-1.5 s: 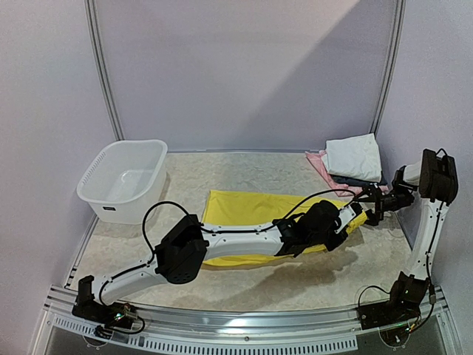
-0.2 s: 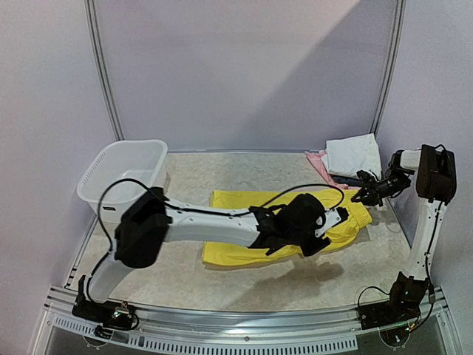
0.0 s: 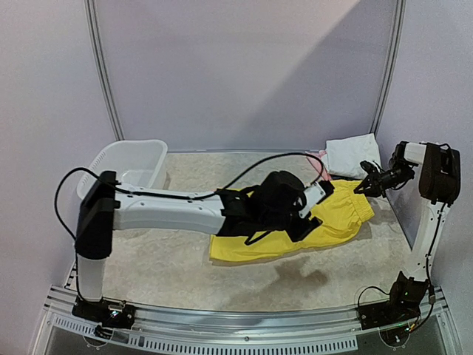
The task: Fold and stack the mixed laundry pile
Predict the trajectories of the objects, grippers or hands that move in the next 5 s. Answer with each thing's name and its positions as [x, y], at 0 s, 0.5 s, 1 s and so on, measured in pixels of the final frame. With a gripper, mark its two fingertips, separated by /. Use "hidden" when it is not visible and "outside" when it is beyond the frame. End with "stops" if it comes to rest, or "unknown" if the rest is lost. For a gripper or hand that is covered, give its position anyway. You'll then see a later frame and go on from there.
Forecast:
yellow shorts: [287, 222] [283, 216] [280, 211] [276, 209] [272, 208] [264, 206] [250, 203] [240, 202] [240, 200] [258, 193] [270, 188]
robot's left gripper: [309, 208]/[319, 223] [284, 199]/[293, 202] [289, 206]/[298, 208] [284, 212]/[293, 214] [248, 194]/[260, 196] [227, 206]/[238, 208] [194, 205]/[207, 205] [178, 215]/[192, 211] [184, 213]/[196, 211] [225, 188]/[231, 186] [255, 193]/[256, 192]
robot's right gripper: [356, 192]/[356, 194] [347, 184]/[348, 185] [339, 172]/[340, 174] [340, 177]/[341, 178] [332, 166]/[333, 168] [311, 160]/[312, 162] [285, 160]/[286, 162] [265, 156]/[266, 158] [264, 154]/[265, 155] [297, 152]/[298, 153] [315, 149]/[316, 150]

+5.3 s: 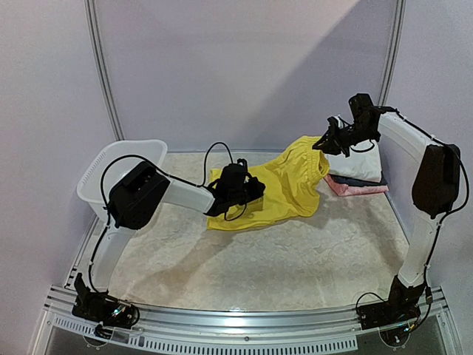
yellow shorts: [271, 188] [268, 185] [263, 188] [258, 191] [253, 194] [250, 197] [250, 197] [251, 196] [254, 195] [259, 194] [260, 193]
robot's left gripper: [262, 187]/[264, 186] [274, 192]/[275, 192] [276, 193]/[277, 193] [245, 168]/[252, 163] [207, 170]/[219, 165] [211, 189]/[225, 184] [216, 193]/[229, 183] [217, 201]/[228, 190] [224, 198]/[234, 188] [236, 195]/[243, 187] [241, 189]/[241, 189]
robot's right gripper: [314, 148]/[315, 150] [312, 139]/[313, 141] [287, 151]/[288, 152] [278, 156]/[279, 157] [237, 153]/[251, 173] [269, 120]/[283, 137] [279, 160]/[293, 169] [275, 173]/[288, 179] [269, 187]/[281, 192] [270, 195]/[282, 198] [272, 196]/[286, 198]

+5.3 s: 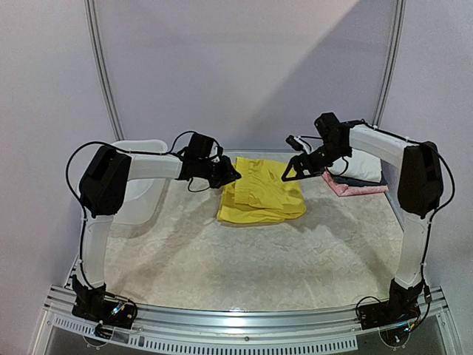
yellow shorts: [261, 192] [248, 190] [234, 190] [231, 192] [231, 192] [231, 192] [233, 200] [236, 216] stops
robot's left gripper: [239, 176]/[239, 176] [225, 170]/[225, 170] [209, 172]/[209, 172] [188, 173]/[198, 171] [204, 183]/[221, 181] [209, 211]/[226, 198] [210, 225]/[223, 205] [184, 225]/[201, 202] [174, 221]/[198, 203] [190, 225]/[212, 209] [195, 226]/[216, 211]
robot's right gripper: [283, 180]/[297, 178] [290, 186]/[305, 183] [290, 192]/[305, 189] [293, 193]/[309, 188] [286, 175]/[297, 171] [248, 192]/[256, 185] [248, 212]/[256, 210] [221, 237]/[233, 239] [268, 160]/[280, 164] [265, 193]/[277, 199] [257, 199]/[268, 205]

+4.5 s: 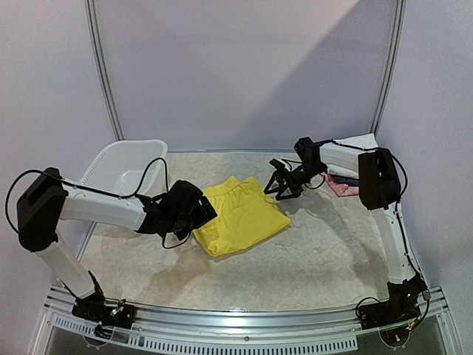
yellow shorts: [236, 216] [236, 216] [237, 216] [247, 213] [282, 196] [310, 171] [327, 157] [341, 148] [351, 145] [352, 148] [352, 151]
robot's left gripper: [190, 225]/[213, 210] [195, 226]/[216, 210] [202, 224]/[219, 211] [222, 216]/[225, 213] [260, 193]/[274, 178] [257, 201]/[271, 184] [251, 205]/[265, 189] [250, 207]/[264, 191] [251, 208]/[264, 191] [252, 210]/[265, 192] [244, 213]/[263, 200]
robot's right gripper: [265, 193]/[277, 199] [256, 199]/[268, 205] [250, 207]/[257, 213] [259, 212]/[260, 212] [300, 193]/[300, 193] [320, 157]/[321, 157] [337, 142]/[338, 142] [354, 129]/[355, 129] [363, 138]/[369, 137] [370, 134]/[383, 129] [324, 145]/[335, 134]

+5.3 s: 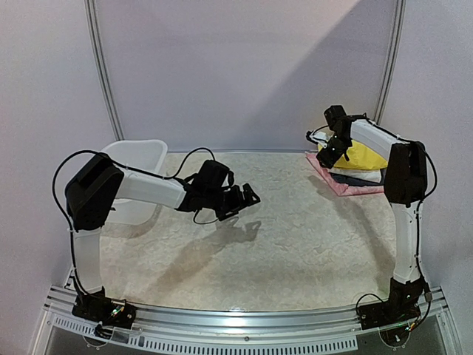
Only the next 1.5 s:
robot's right gripper: [323, 165]/[333, 154] [333, 161]/[334, 160] [343, 161]/[343, 160] [336, 171]/[350, 155]

